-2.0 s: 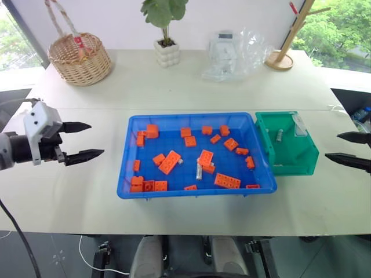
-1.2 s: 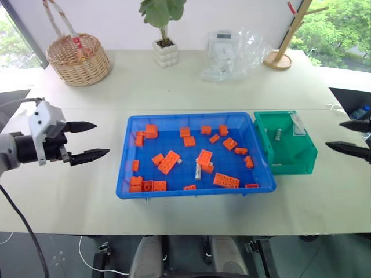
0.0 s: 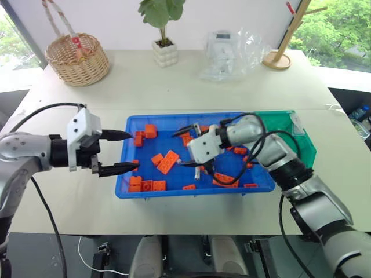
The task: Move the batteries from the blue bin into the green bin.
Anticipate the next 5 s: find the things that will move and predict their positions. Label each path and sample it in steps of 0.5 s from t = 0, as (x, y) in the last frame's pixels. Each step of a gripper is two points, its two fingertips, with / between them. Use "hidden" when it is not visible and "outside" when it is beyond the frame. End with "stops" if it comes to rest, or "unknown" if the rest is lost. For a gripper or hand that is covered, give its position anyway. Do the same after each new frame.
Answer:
silver battery: (176, 158) hidden hidden hidden (175, 153) (174, 152) (172, 154) (186, 136) hidden hidden hidden
long orange brick: (169, 162) (166, 162) (157, 162) (147, 164) (141, 166) stops
small orange brick: (158, 159) (157, 159) (153, 158) (150, 158) stops
left gripper: (133, 137)/(140, 166) (134, 133)/(143, 162) (136, 132)/(144, 161) (137, 131)/(145, 159) (141, 129)/(149, 158) (143, 128)/(151, 157) (144, 128)/(151, 157) (148, 128)/(155, 156) (154, 124)/(161, 151) (157, 127)/(163, 155) (157, 128)/(164, 157)
right gripper: (172, 136)/(178, 164) (158, 142)/(170, 166) (157, 137)/(165, 159) (155, 129)/(157, 150) (168, 134)/(165, 152) (175, 145)/(168, 160) (172, 150)/(168, 157) (209, 133)/(207, 137) (270, 133)/(267, 136) (221, 144)/(216, 160) (203, 157)/(201, 177)

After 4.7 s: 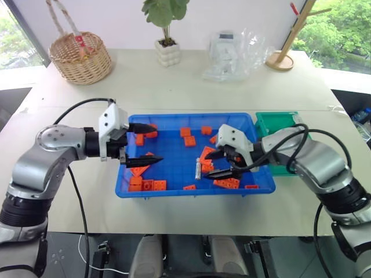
silver battery: (198, 171) (198, 170) (198, 169) (201, 169) (210, 169) (214, 169) (214, 169) (214, 169) (213, 165) (224, 133) (255, 148)
silver battery: (205, 162) (206, 160) (208, 157) (209, 156) hidden (209, 153) stops
flat orange brick: (207, 156) hidden hidden hidden hidden hidden (213, 141) stops
small orange brick: (207, 168) (207, 169) (207, 169) (210, 172) (215, 177) stops
left gripper: (157, 129)/(164, 158) (157, 127)/(164, 156) (156, 125)/(163, 154) (156, 124)/(163, 152) (156, 122)/(163, 150) (157, 121)/(164, 150) (157, 121)/(164, 149) (156, 119)/(163, 148) (158, 120)/(165, 150) (162, 129)/(168, 158) (164, 131)/(170, 160)
right gripper: (204, 158)/(202, 176) (202, 157)/(201, 178) (201, 157)/(199, 180) (199, 157)/(199, 176) (198, 161)/(196, 167) (207, 151)/(207, 163) (218, 145)/(219, 162) (215, 150)/(217, 166) (214, 155)/(216, 167) (227, 130)/(226, 136) (227, 133)/(222, 145)

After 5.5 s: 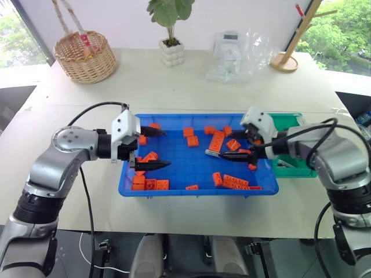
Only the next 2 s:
silver battery: (212, 153) (212, 153) (224, 135) (263, 138) (285, 149)
left gripper: (166, 133)/(172, 163) (165, 133)/(171, 163) (166, 131)/(171, 160) (165, 131)/(169, 160) (135, 124)/(140, 150)
right gripper: (227, 136)/(218, 155) (218, 147)/(210, 158) (227, 134)/(224, 140) (269, 121)/(256, 132) (320, 126)/(306, 146)

